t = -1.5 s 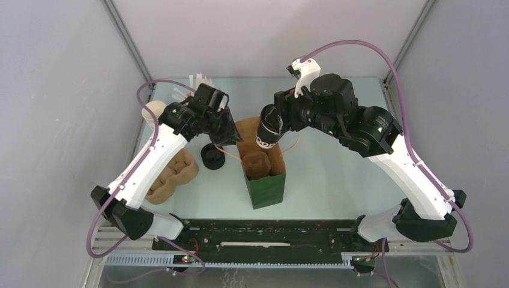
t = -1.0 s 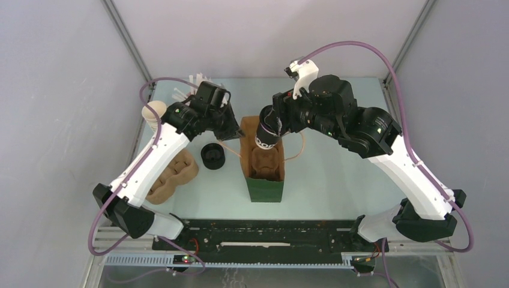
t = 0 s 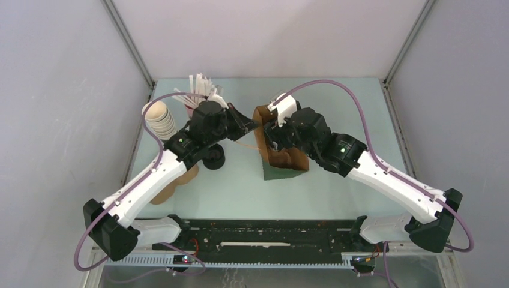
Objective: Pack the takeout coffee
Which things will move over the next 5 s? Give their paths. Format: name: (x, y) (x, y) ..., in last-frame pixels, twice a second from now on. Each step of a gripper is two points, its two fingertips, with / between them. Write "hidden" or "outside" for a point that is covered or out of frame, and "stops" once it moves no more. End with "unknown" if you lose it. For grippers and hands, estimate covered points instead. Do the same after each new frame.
green paper bag: (281, 143) (280, 143) (279, 143) (279, 145) (281, 149) (284, 143) (283, 143) (284, 144) (288, 146) (301, 153) (299, 154)
black lidded coffee cup: (275, 135) (275, 140) (275, 146) (276, 146) (277, 139) (279, 137) (279, 136) (287, 134) (297, 134) (311, 136) (310, 139)
robot's left gripper: (257, 124)/(257, 124) (258, 121)/(258, 121) (257, 122)/(257, 122) (259, 125)/(259, 125) (262, 127)/(262, 127) (265, 123)/(265, 123) (265, 124)/(265, 124) (265, 110)/(265, 110) (290, 122)/(290, 122) (303, 126)/(303, 126) (300, 123)/(300, 123)
robot's right gripper: (270, 133)/(286, 120) (267, 135)/(281, 119) (270, 147)/(280, 130) (270, 145)/(279, 127) (270, 139)/(281, 123) (274, 136)/(288, 122) (273, 137)/(287, 122) (277, 128)/(294, 119) (299, 131)/(315, 132) (307, 132)/(325, 133) (307, 131)/(325, 133)

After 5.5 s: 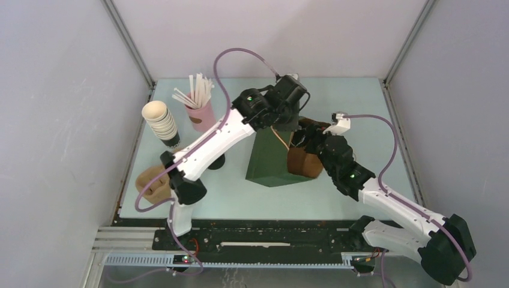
green paper bag: (285, 154) (289, 150) (304, 141) (308, 142) (308, 143) (307, 144) (310, 147) (313, 151) (316, 155) (312, 155) (307, 153)
black lidded coffee cup: (302, 138) (307, 137) (312, 130) (315, 131) (314, 135) (312, 136) (314, 137) (315, 142) (316, 148) (311, 149) (304, 149)
robot's left gripper: (295, 128)/(295, 128) (300, 125)/(300, 125) (305, 114)/(305, 114) (310, 116)/(310, 116) (311, 118)/(311, 118) (309, 120)/(309, 120) (309, 122)/(309, 122) (313, 124)/(313, 124) (314, 126)/(314, 126) (311, 124)/(311, 124) (303, 121)/(303, 121)
robot's right gripper: (295, 130)/(309, 133) (300, 131)/(314, 135) (306, 121)/(321, 125) (307, 119)/(325, 120) (303, 122)/(320, 122) (299, 125)/(317, 125) (302, 128)/(319, 126) (305, 133)/(323, 131) (308, 140)/(326, 138) (303, 144)/(320, 140) (298, 144)/(315, 140)

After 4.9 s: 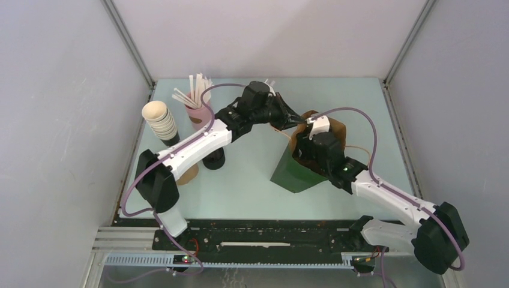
green paper bag: (308, 153) (298, 153) (295, 151) (293, 149) (290, 147) (288, 146) (288, 149) (287, 156) (288, 160) stops
black lidded coffee cup: (305, 149) (297, 148) (294, 146) (292, 144) (291, 142) (289, 142) (290, 144) (291, 147) (291, 153) stops
robot's left gripper: (305, 122)/(305, 122) (290, 120)/(291, 119) (281, 119)/(286, 115) (270, 113)/(283, 107) (258, 104)/(274, 97) (254, 101)/(269, 93) (249, 104)/(264, 96) (247, 115)/(263, 107) (249, 124)/(266, 117) (253, 132)/(269, 127) (250, 104)/(267, 101)
robot's right gripper: (299, 145)/(316, 140) (290, 143)/(305, 136) (287, 141)/(303, 134) (286, 140)/(301, 134) (285, 141)/(300, 135) (282, 140)/(297, 134) (282, 142)/(298, 136) (282, 148)/(297, 142) (279, 155)/(299, 146) (281, 149)/(302, 141) (285, 135)/(307, 128)

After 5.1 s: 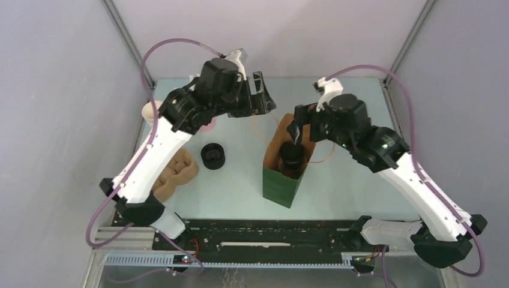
green paper bag: (288, 161) (288, 161) (287, 161) (284, 153) (280, 142) (285, 148) (292, 159) (290, 156) (288, 152) (290, 147) (300, 141)
black lidded coffee cup: (291, 157) (291, 156) (291, 155) (285, 145) (279, 127) (286, 134) (287, 150) (286, 148) (286, 146) (292, 138) (295, 135)
brown pulp cup carrier insert: (289, 170) (289, 170) (289, 170) (281, 159) (273, 142) (278, 144) hidden hidden hidden hidden (296, 149)
robot's left gripper: (252, 108)/(274, 105) (258, 116)/(280, 116) (268, 130)/(274, 131) (278, 119)/(278, 119) (279, 122)/(279, 122) (283, 125)/(283, 125) (295, 125)/(295, 125) (295, 136)/(295, 136) (292, 127)/(292, 127) (303, 118)/(303, 118) (294, 119)/(294, 119)
robot's right gripper: (289, 127)/(313, 120) (320, 127)/(345, 129) (309, 131)/(327, 137) (314, 146)/(321, 148) (304, 146)/(304, 146) (311, 151)/(319, 151) (328, 132)/(346, 131) (302, 130)/(311, 129) (298, 132)/(307, 132) (299, 134)/(307, 135) (311, 129)/(319, 130)

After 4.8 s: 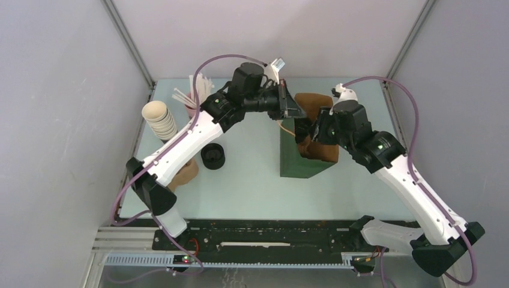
green paper bag: (307, 138) (286, 147) (267, 150) (279, 153) (274, 153) (273, 153) (275, 154) (277, 153) (278, 150) (280, 143) (285, 142)
black lidded coffee cup: (301, 131) (285, 144) (264, 142) (283, 149) (278, 149) (275, 149) (276, 149) (276, 148) (275, 144) (277, 135) (283, 133)
brown pulp cup carrier insert: (302, 146) (284, 157) hidden (281, 163) (275, 163) (273, 163) (274, 163) (274, 162) (274, 159) (275, 149) (280, 147)
robot's left gripper: (305, 114)/(305, 114) (273, 121)/(278, 119) (261, 110)/(276, 107) (253, 127)/(272, 123) (247, 117)/(269, 112) (247, 121)/(264, 118) (244, 116)/(265, 111) (251, 120)/(265, 118) (262, 123)/(262, 123) (270, 108)/(270, 108) (284, 116)/(284, 116)
robot's right gripper: (310, 130)/(319, 130) (299, 130)/(308, 130) (292, 128)/(300, 128) (285, 121)/(295, 121) (283, 124)/(293, 123) (283, 125)/(294, 124) (284, 124)/(295, 124) (284, 124)/(295, 123) (283, 125)/(293, 123) (278, 127)/(289, 124) (281, 131)/(291, 129)

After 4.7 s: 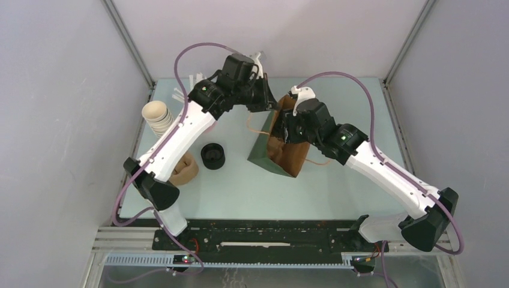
green paper bag: (281, 138) (287, 144) (292, 149) (289, 151) (284, 153) (280, 153) (278, 155) (275, 155) (272, 148) (276, 145) (278, 142)
black lidded coffee cup: (279, 129) (286, 135) (290, 141) (287, 144) (280, 149) (276, 150) (273, 152) (272, 150) (269, 141) (273, 140) (277, 137)
brown pulp cup carrier insert: (276, 143) (283, 149) (289, 154) hidden hidden hidden hidden hidden hidden hidden (275, 152)
robot's left gripper: (279, 108)/(279, 108) (284, 117)/(284, 117) (284, 115)/(284, 115) (282, 114)/(282, 114) (274, 118)/(274, 118) (266, 120)/(266, 120) (261, 121)/(261, 121) (260, 120)/(260, 120) (259, 113)/(259, 113) (264, 120)/(264, 120) (264, 108)/(264, 108)
robot's right gripper: (281, 131)/(291, 129) (285, 135)/(293, 133) (291, 133)/(297, 132) (293, 136)/(299, 136) (285, 144)/(289, 144) (282, 148)/(286, 148) (279, 152)/(284, 151) (270, 146)/(277, 144) (270, 141)/(284, 137) (275, 119)/(278, 119) (302, 92)/(316, 92)

